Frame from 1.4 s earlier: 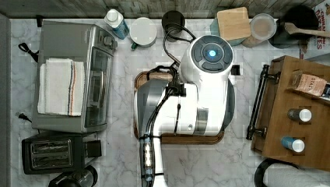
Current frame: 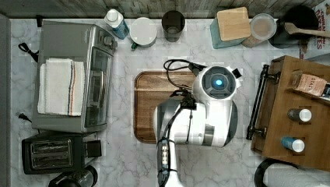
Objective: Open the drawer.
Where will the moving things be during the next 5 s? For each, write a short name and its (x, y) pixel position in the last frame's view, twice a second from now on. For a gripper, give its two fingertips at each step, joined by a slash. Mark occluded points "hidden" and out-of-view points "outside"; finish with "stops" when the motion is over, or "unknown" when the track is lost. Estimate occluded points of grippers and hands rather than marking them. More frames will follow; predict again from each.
robot gripper: (190, 101)/(211, 91) (217, 104)/(239, 96) (236, 106)/(258, 99) (239, 106)/(260, 97) (241, 106)/(261, 96) (242, 105)/(262, 96) (243, 105)/(263, 97) (243, 106)/(263, 98) (243, 107)/(263, 100) (244, 109)/(263, 102) (244, 111)/(264, 104)

